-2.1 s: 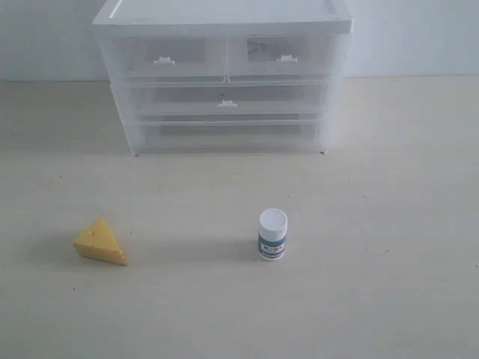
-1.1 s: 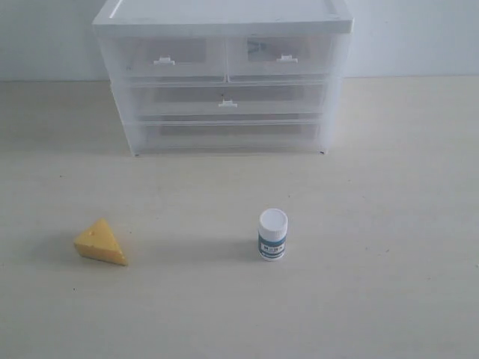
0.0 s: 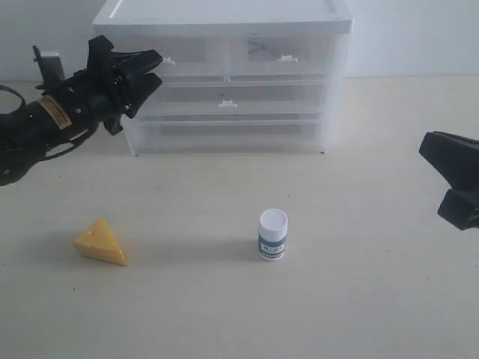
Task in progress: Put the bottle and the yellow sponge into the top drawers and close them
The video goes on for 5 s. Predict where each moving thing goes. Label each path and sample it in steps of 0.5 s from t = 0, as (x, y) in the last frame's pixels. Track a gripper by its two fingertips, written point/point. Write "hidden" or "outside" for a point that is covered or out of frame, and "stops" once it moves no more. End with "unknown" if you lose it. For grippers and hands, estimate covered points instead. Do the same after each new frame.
yellow wedge sponge: (100, 243) (100, 243) (100, 243) (100, 243) (100, 243) (100, 243) (100, 243) (100, 242) (108, 228) (120, 179) (102, 67)
small clear plastic drawer: (168, 57) (168, 57) (162, 69) (154, 96) (156, 108) stops
robot's left gripper: (151, 76)/(155, 54) (169, 67)/(170, 58) (173, 80)/(174, 78) (164, 140)/(170, 136) (190, 242)/(192, 243) (78, 234)/(94, 241) (73, 227)/(123, 245) (82, 230)/(128, 255) (85, 236)/(123, 257) (117, 159)/(156, 192) (100, 69)/(148, 84)
robot's right gripper: (421, 139)/(423, 139) (421, 139)/(423, 139) (420, 139)/(422, 139) (420, 140)/(422, 139) (401, 151)/(402, 151) stops

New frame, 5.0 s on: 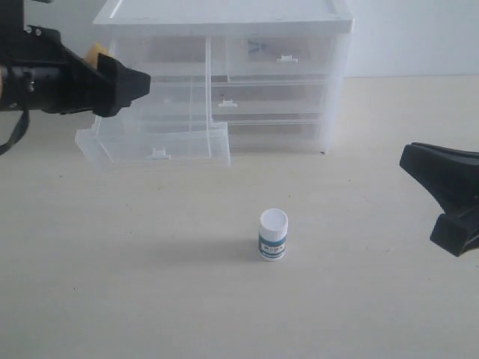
yellow wedge sponge: (102, 67) (130, 68) (140, 118) (146, 147) (145, 126) (145, 87) (149, 67) (152, 55) stops
small clear plastic drawer: (156, 108) (156, 108) (157, 111) (158, 113) (158, 101) (158, 77) (164, 65) (168, 57) stops
robot's left gripper: (100, 69)/(148, 84) (123, 67)/(168, 83) (119, 54)/(177, 74) (152, 164)/(154, 166) (142, 149)/(145, 151) (150, 81)/(152, 82) (150, 62)/(153, 63) (87, 118)/(90, 121) (85, 125)/(88, 128) stops
robot's right gripper: (399, 152)/(401, 151) (399, 152)/(401, 151) (399, 152)/(401, 151) (399, 152)/(401, 151) (399, 152)/(401, 151) (399, 152)/(401, 151) (399, 152)/(401, 151) (313, 80)/(314, 81) (281, 60)/(286, 92) (280, 53)/(283, 85) (278, 61)/(280, 86)

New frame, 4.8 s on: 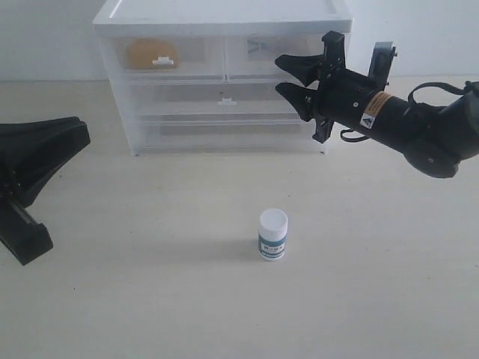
robot's left gripper: (84, 126)/(87, 128) (83, 129)/(86, 131) (83, 129)/(86, 132) (83, 129)/(86, 132) (82, 133)/(85, 135) (82, 134)/(85, 136) (81, 137)/(84, 139) stops
robot's right gripper: (279, 62)/(280, 86) (279, 58)/(281, 84) (280, 60)/(284, 86) (276, 60)/(284, 85) (268, 40)/(279, 83) (270, 51)/(277, 84) (264, 16)/(272, 73) (284, 34)/(297, 81) (279, 44)/(290, 72) (281, 56)/(285, 65) (280, 61)/(282, 65)

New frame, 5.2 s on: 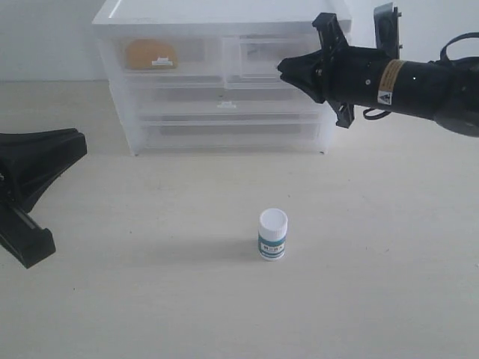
white bottle with blue label: (272, 235) (272, 235) (272, 235) (272, 235) (273, 227) (276, 162) (276, 63) (266, 93) (261, 129) (265, 127) (275, 109)
small clear plastic drawer: (282, 61) (290, 84) (282, 108) (282, 109) (282, 109) (282, 109) (282, 109) (282, 110) (283, 112) (287, 108) (292, 93)
robot's right gripper: (281, 68)/(283, 72) (292, 110)/(295, 114) (248, 169)/(282, 171) (286, 251)/(327, 205) (243, 263)/(268, 217) (236, 164)/(251, 134) (244, 64)/(267, 51) (228, 77)/(286, 46) (271, 66)/(294, 53) (273, 176)/(276, 172) (284, 124)/(288, 121)

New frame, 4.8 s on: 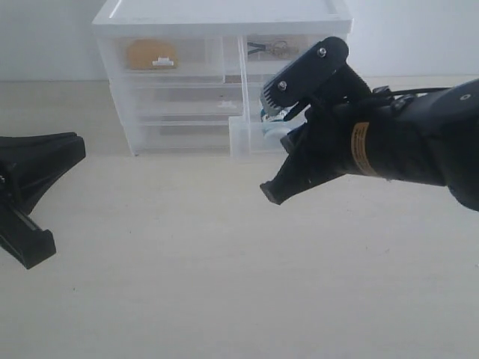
white bottle with blue label: (277, 120) (271, 86) (264, 53) stops
small clear plastic drawer: (295, 101) (288, 78) (281, 55) stops
robot's right gripper: (283, 147)/(287, 144) (281, 86)/(285, 82) (274, 39)/(278, 36) (264, 39)/(268, 37) (266, 91)/(269, 89) (271, 63)/(274, 61) (323, 44)/(328, 41) (459, 149)/(466, 147) outside outside outside

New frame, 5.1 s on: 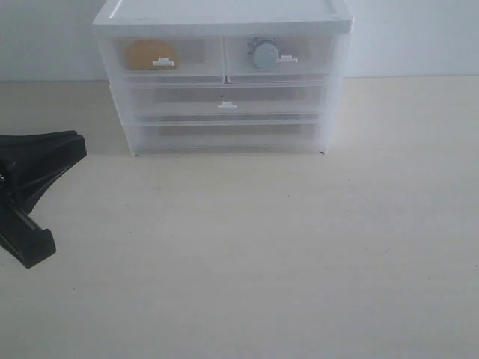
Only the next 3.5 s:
robot's left gripper: (80, 140)/(83, 142) (80, 140)/(83, 142) (74, 139)/(77, 141) outside outside outside stops

